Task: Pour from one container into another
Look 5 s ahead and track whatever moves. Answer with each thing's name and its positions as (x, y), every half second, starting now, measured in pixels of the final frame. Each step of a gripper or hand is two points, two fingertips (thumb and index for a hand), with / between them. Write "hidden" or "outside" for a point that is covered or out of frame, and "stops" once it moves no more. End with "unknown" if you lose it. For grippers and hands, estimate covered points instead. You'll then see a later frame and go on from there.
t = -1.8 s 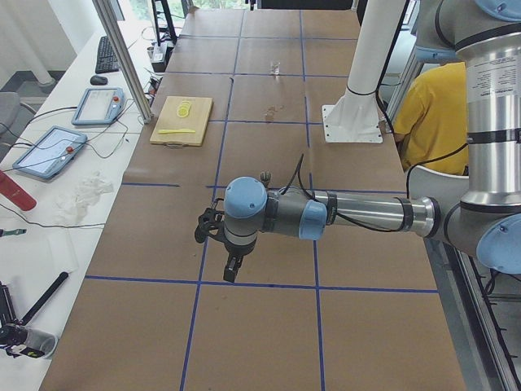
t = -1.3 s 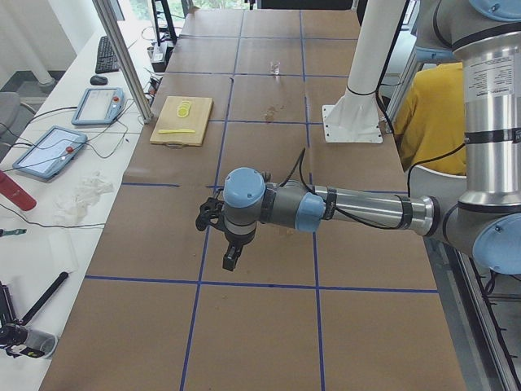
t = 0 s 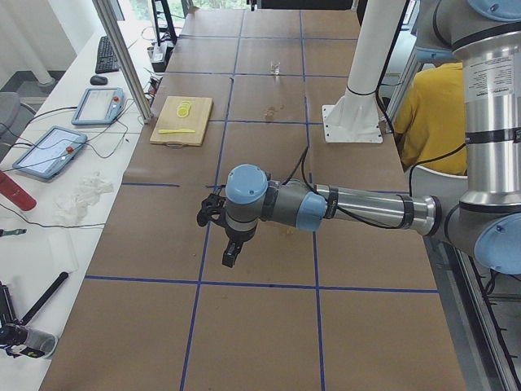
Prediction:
robot's left gripper: (231, 262)/(243, 236) (233, 252)/(247, 226) (238, 224)/(254, 200) (228, 189)/(241, 168) (246, 163)/(255, 143) (260, 168)/(268, 149) (269, 187)/(274, 168) (273, 191)/(277, 173) (272, 195)/(275, 179) (268, 198)/(272, 182) (266, 199)/(269, 184)

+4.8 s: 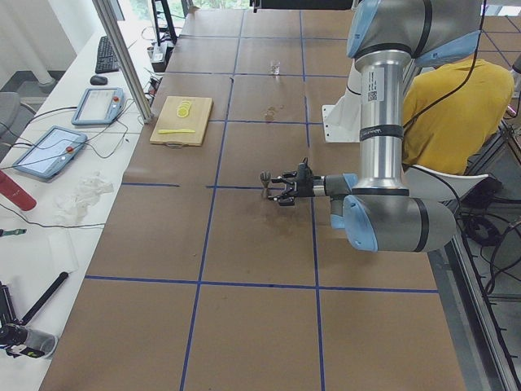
steel jigger: (265, 185) (265, 185) (265, 185) (264, 181) (262, 174) (259, 167) (256, 156) (253, 142) (249, 131) (247, 126) (246, 126)
robot's left gripper: (267, 198)/(270, 183) (262, 193)/(265, 178) (256, 189)/(259, 176) (255, 194)/(258, 181) (255, 189)/(256, 186) (254, 176)/(255, 173) (245, 156)/(247, 153) (245, 138)/(247, 135) (241, 133)/(244, 130) (239, 129)/(242, 126) (239, 129)/(241, 126)
robot's right gripper: (254, 15)/(250, 9) (254, 15)/(250, 9) (254, 15)/(250, 9) (254, 15)/(250, 9) (253, 14)/(250, 9) (253, 14)/(249, 9) (251, 12)/(247, 8) (249, 12)/(245, 8) (249, 27)/(245, 23) (252, 41)/(249, 36) (261, 56)/(259, 48)

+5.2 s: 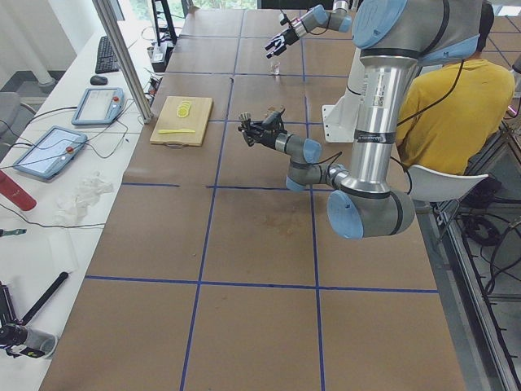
robot's right gripper: (265, 58)/(264, 50) (273, 62)/(272, 54) (277, 65)/(276, 57) (277, 67)/(276, 58) (276, 66)/(275, 58) (276, 65)/(275, 57) (276, 67)/(275, 58) (276, 68)/(275, 59) stops

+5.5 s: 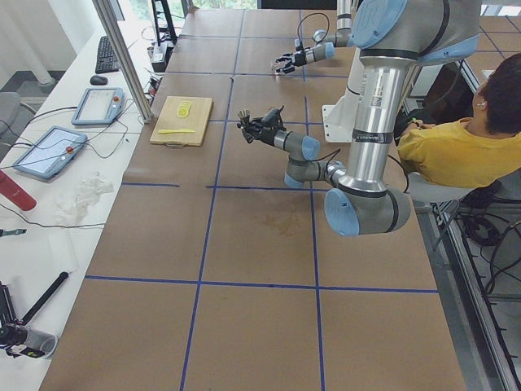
steel jigger: (245, 123) (245, 123) (245, 123) (245, 122) (245, 121) (246, 116) (247, 111) (249, 104) (253, 92) (255, 86) (256, 84)
small clear glass cup: (275, 68) (275, 68) (275, 68) (274, 67) (272, 64) (271, 62) (269, 59) (268, 57) (267, 57) (265, 56) (262, 54)
robot's left gripper: (238, 126)/(240, 123) (238, 126)/(241, 123) (238, 126)/(241, 123) (238, 125)/(241, 123) (238, 124)/(241, 122) (239, 122)/(242, 119) (240, 114)/(243, 112) (242, 104)/(246, 102) (246, 92)/(249, 90) (252, 88)/(255, 86) (252, 84)/(256, 83)
robot's right gripper: (274, 72)/(274, 63) (273, 73)/(273, 64) (272, 72)/(272, 66) (271, 72)/(271, 66) (267, 66)/(267, 61) (264, 62)/(264, 57) (265, 60)/(263, 55) (265, 59)/(263, 54) (264, 60)/(261, 53) (260, 57)/(258, 50) (256, 56)/(254, 48)

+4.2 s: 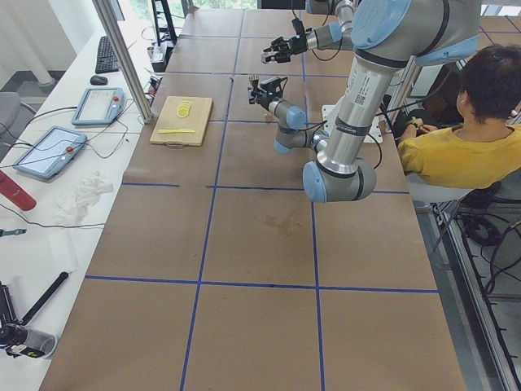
hand on the right: (423, 131)/(421, 126) (424, 131)/(421, 126) (424, 131)/(422, 126) (424, 131)/(422, 126) (424, 131)/(422, 126) (424, 131)/(422, 126) (424, 131)/(422, 126) (425, 130)/(423, 125) (436, 117)/(434, 111) (461, 88)/(458, 79) (466, 82)/(463, 72)

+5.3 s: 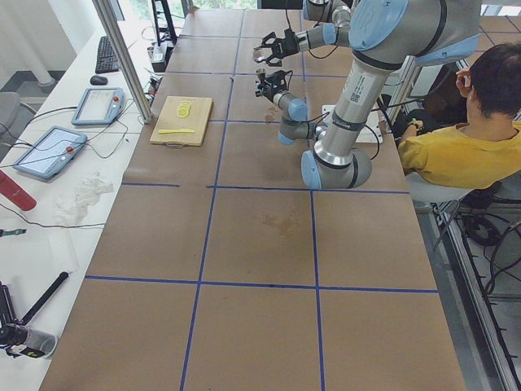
steel jigger: (261, 81) (261, 81) (262, 81) (262, 81) (262, 81) (262, 81) (260, 81) (257, 82) (255, 101) (254, 127) (252, 148)
hand on the right: (466, 85)/(462, 73) (461, 88)/(457, 77) (461, 88)/(456, 77) (461, 88)/(457, 77) (462, 88)/(457, 77) outside outside outside outside outside (429, 126)/(423, 120)
robot's left gripper: (257, 83)/(260, 82) (257, 84)/(260, 83) (258, 84)/(261, 83) (258, 84)/(261, 83) (258, 84)/(261, 83) (257, 83)/(261, 82) (255, 83)/(259, 81) (251, 85)/(254, 83) (245, 91)/(248, 89) (241, 118)/(243, 116) (244, 159)/(247, 156)

